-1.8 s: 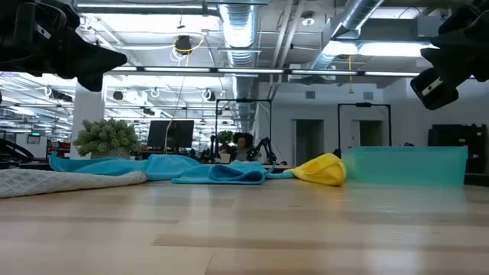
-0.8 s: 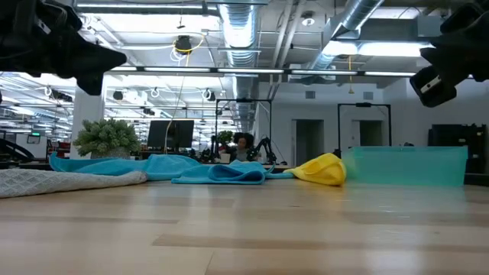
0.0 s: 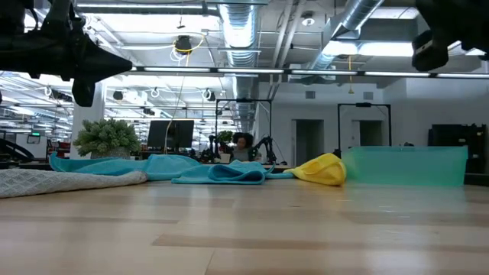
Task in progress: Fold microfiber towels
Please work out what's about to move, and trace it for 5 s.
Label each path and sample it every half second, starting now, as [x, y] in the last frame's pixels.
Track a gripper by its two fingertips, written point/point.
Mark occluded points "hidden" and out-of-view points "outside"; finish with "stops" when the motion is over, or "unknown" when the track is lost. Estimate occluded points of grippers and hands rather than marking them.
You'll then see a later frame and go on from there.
blue microfiber towel: [131, 168] [131, 168] [131, 168] [131, 168] [131, 168] [131, 168] [131, 168] [131, 168] [131, 168] [124, 155] [116, 142]
robot's left gripper: [132, 66]/[132, 66] [133, 61]/[133, 60] [131, 36]/[125, 18] [125, 91]/[118, 81] [102, 147]/[87, 140] [62, 156]/[44, 153] [63, 154]/[43, 152] [59, 172]/[36, 176] [62, 173]/[41, 178] [62, 171]/[58, 172] [114, 94]/[114, 94]
robot's right gripper: outside/[414, 3] outside/[400, 8] [388, 2]/[385, 10] [352, 25]/[351, 30] [343, 44]/[342, 51] [343, 43]/[341, 52] [344, 41]/[341, 50] [345, 43]/[341, 52] [345, 43]/[341, 52] [345, 44]/[342, 52] [324, 56]/[324, 62]

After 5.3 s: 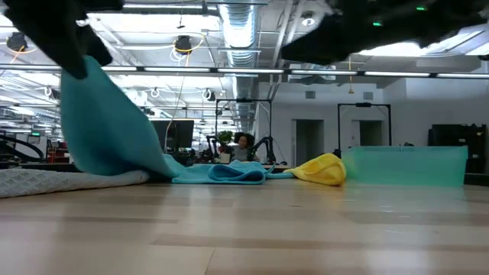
blue microfiber towel: [112, 134] [93, 158] [83, 173] [83, 173] [83, 173] [83, 174] [87, 171] [119, 141] [169, 101] [213, 84] [247, 87]
robot's left gripper: [80, 77]/[80, 77] outside outside outside outside outside outside outside [94, 55]/[94, 55] outside outside
robot's right gripper: [278, 53]/[278, 58] [174, 56]/[174, 61] [116, 117]/[116, 117] [110, 145]/[112, 145] [113, 155]/[114, 154] [120, 165]/[119, 164] [116, 162]/[116, 162] [156, 92]/[156, 92] outside outside outside

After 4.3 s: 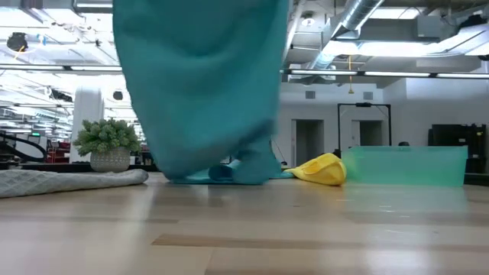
blue microfiber towel: [200, 82] [233, 86] [261, 82] [252, 80] [236, 87] [233, 94] [241, 102] [244, 126] [241, 177] [241, 180] [244, 187]
robot's left gripper: outside outside outside outside outside outside outside outside [74, 86]/[74, 86] [116, 100]/[116, 100] [115, 122]/[115, 122]
robot's right gripper: outside outside outside outside outside outside outside outside [365, 93]/[365, 95] [362, 103]/[362, 104] [351, 136]/[353, 137]

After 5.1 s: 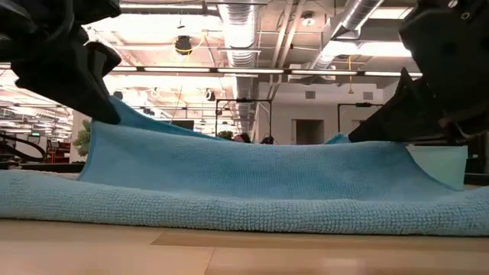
blue microfiber towel: [244, 188] [241, 194] [243, 201] [243, 201] [243, 201] [243, 202] [243, 202] [243, 202] [243, 202] [243, 201] [245, 193]
robot's left gripper: [119, 123]/[119, 123] [130, 137]/[129, 137] [147, 125]/[140, 128] [75, 99]/[27, 89] [36, 136]/outside [1, 205]/outside [5, 207]/outside [6, 207]/outside [12, 209]/outside [6, 212]/[3, 213] [75, 143]/[75, 143]
robot's right gripper: [351, 139]/[353, 140] [345, 162]/[349, 162] [360, 170]/[371, 169] [399, 82]/[399, 93] [415, 142]/[396, 144] [459, 210]/[428, 199] [482, 211]/[434, 193] [469, 190]/[427, 179] outside/[457, 242] outside/[486, 244] [396, 122]/[395, 122]

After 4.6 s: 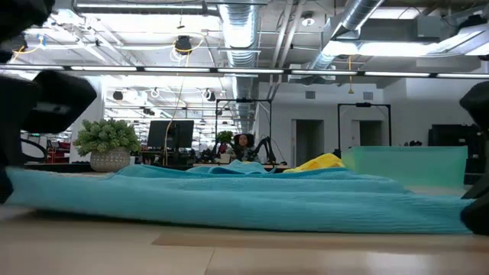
blue microfiber towel: [243, 200] [246, 191] [248, 183] [251, 174] [253, 179] [254, 181] [254, 182] [255, 183] [258, 184] [263, 183] [263, 181]
robot's left gripper: [7, 200]/[5, 201] [93, 133]/[93, 133] [133, 155]/[133, 155] [141, 154]/[141, 155] [139, 153]/[134, 161] [167, 126]/[164, 132] [185, 129]/[184, 133] [167, 164]/[167, 171] [160, 179]/[161, 186] [186, 110]/[188, 107] [148, 182]/[147, 184]
robot's right gripper: [483, 226]/[477, 222] [378, 119]/[377, 118] [349, 147]/[349, 145] [345, 166]/[348, 164] [341, 167]/[348, 160] [331, 150]/[342, 144] [328, 120]/[339, 119] [326, 184]/[340, 179] [327, 187]/[341, 182] [328, 145]/[341, 144] [328, 145]/[341, 144]

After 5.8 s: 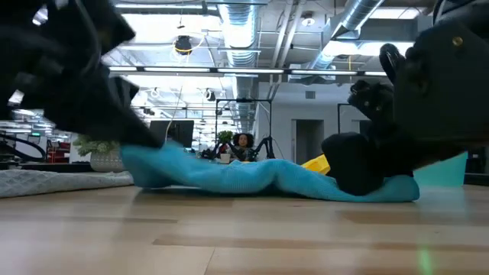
blue microfiber towel: [264, 177] [273, 182] [281, 186] [284, 188] [286, 189] [285, 189] [283, 188] [300, 195] [312, 198] [322, 200] [331, 201]
robot's left gripper: [165, 146]/[165, 147] [145, 181]/[145, 181] [158, 172]/[149, 180] [173, 155]/[173, 159] [177, 187]/[178, 191] [178, 182]/[179, 185] [194, 115]/[193, 116] [166, 179]/[164, 180] [185, 186]/[183, 189] [198, 180]/[195, 184] [204, 165]/[201, 171]
robot's right gripper: [327, 183]/[341, 178] [343, 192]/[357, 190] [344, 192]/[358, 191] [344, 193]/[358, 191] [352, 180]/[365, 179] [383, 131]/[403, 146] [364, 160]/[370, 155] [389, 195]/[395, 197] [349, 74]/[352, 85] [246, 123]/[252, 122] [233, 183]/[239, 179]

